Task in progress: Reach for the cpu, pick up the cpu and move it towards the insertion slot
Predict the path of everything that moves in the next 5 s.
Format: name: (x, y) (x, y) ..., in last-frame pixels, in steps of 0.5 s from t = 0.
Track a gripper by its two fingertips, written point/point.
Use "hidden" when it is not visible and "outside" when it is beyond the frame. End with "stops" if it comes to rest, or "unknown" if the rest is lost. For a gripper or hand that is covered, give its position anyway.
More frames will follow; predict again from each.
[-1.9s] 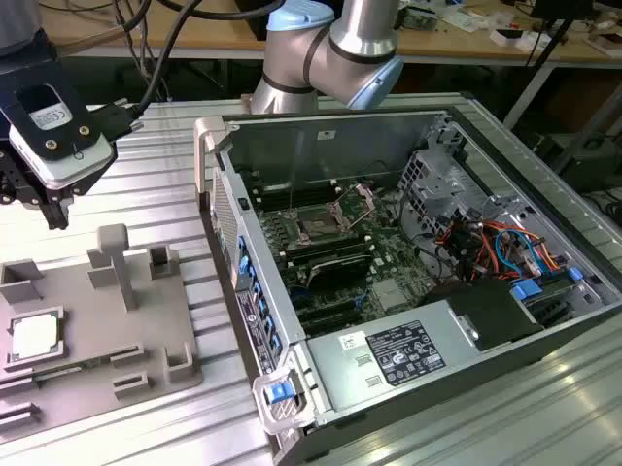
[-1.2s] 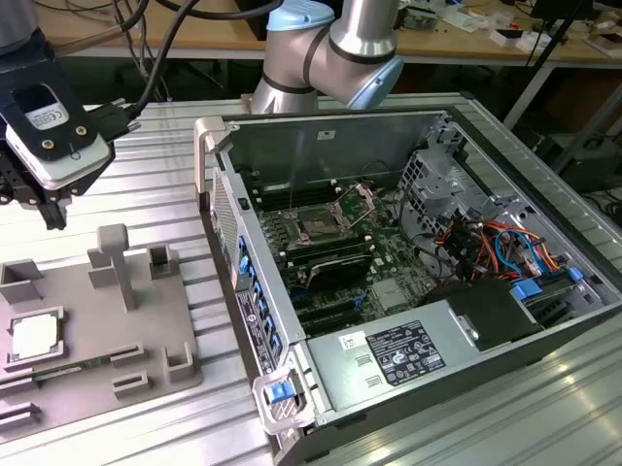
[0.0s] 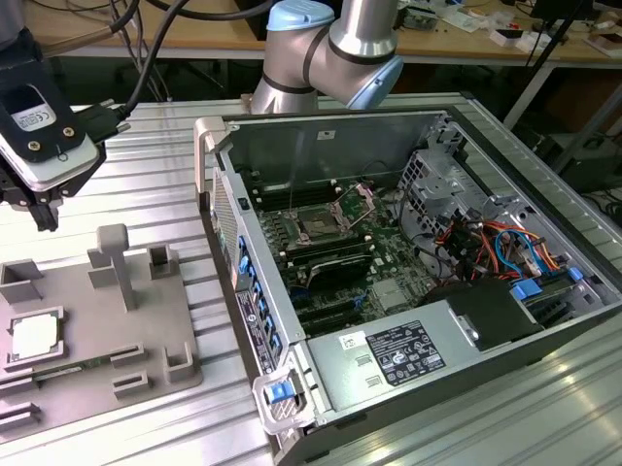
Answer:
gripper: (58, 233)/(57, 233) (57, 233)/(56, 233) (56, 233)/(55, 233) (54, 233)/(53, 233) (50, 234)/(49, 234) (42, 235)/(41, 235) (34, 236)/(34, 237) (27, 238)/(26, 238) (14, 240)/(13, 240) outside outside

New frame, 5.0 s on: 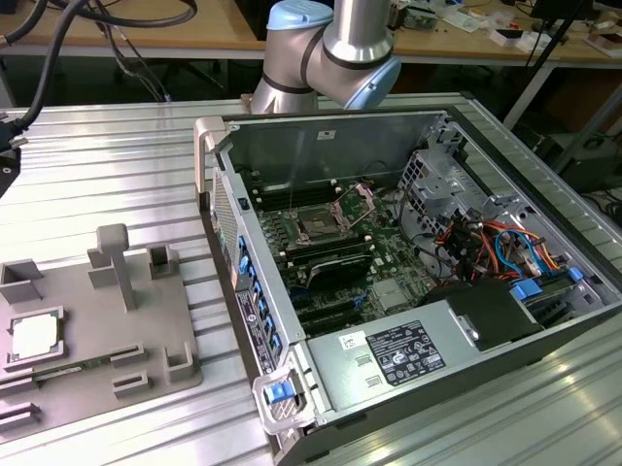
gripper: outside outside outside outside (4, 245)/outside (20, 245)/outside (24, 255)/outside (25, 258)/outside stops

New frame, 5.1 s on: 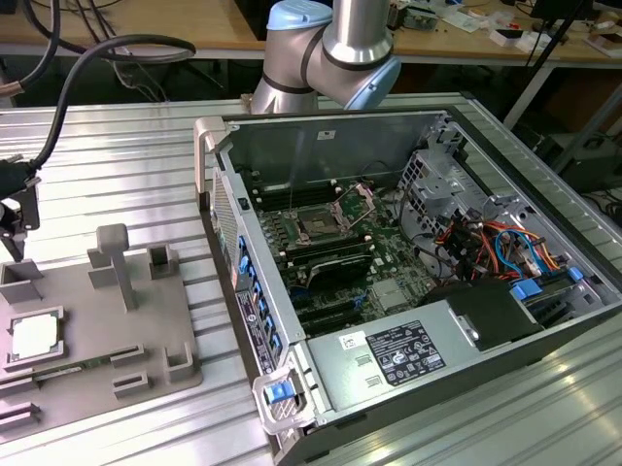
gripper: (27, 262)/outside (27, 265)/outside (30, 271)/outside (34, 280)/outside (39, 287)/outside (42, 291)/outside (46, 297)/outside (49, 303)/outside (52, 308)/outside (56, 315)/outside (59, 320)/(2, 334)

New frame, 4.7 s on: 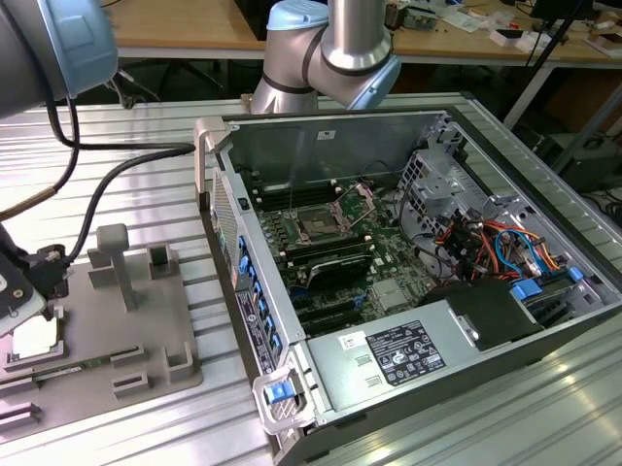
gripper: (57, 318)/outside (61, 321)/(4, 335) (63, 324)/(7, 336) (65, 326)/(11, 339) (68, 328)/(14, 340) (69, 329)/(15, 341) (69, 329)/(16, 341) (69, 330)/(16, 342) (69, 332)/(16, 344) stops

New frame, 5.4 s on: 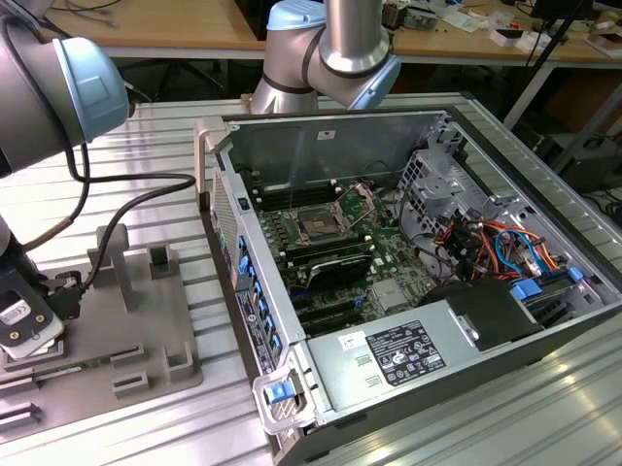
square silver CPU: (35, 336) (34, 335) (33, 333) (30, 331) (28, 328) (26, 325) (23, 321) (21, 319) (21, 319) (21, 317) (18, 314)
gripper: (69, 334)/(25, 345) (69, 334)/(26, 345) (67, 333)/(25, 343) (65, 330)/(22, 340) (63, 327)/(19, 337) (61, 324)/(17, 335) (59, 321)/(14, 332) (58, 319)/(12, 330) stops

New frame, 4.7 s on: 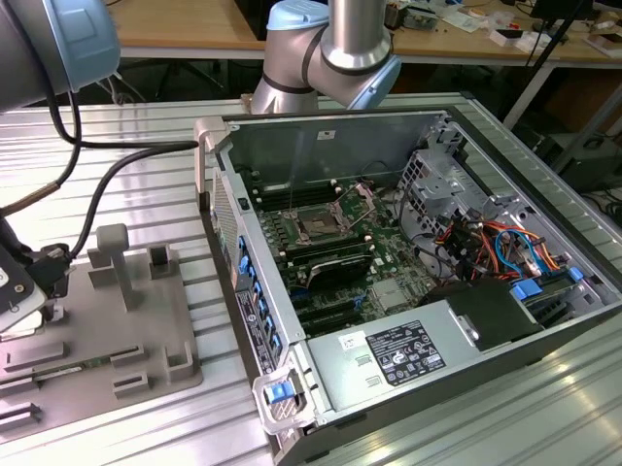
square silver CPU: (19, 316) (17, 312) (16, 311) (14, 309) (13, 307) (12, 306) (11, 304) (10, 301) (8, 299) (6, 296) (3, 292)
gripper: (56, 317)/(10, 328) (54, 315)/(8, 326) (53, 314)/(6, 324) (52, 312)/(5, 323) (51, 311)/(4, 321) (50, 309)/(2, 320) (49, 307)/(0, 318) (49, 307)/(0, 317) (47, 305)/outside (44, 301)/outside (42, 298)/outside

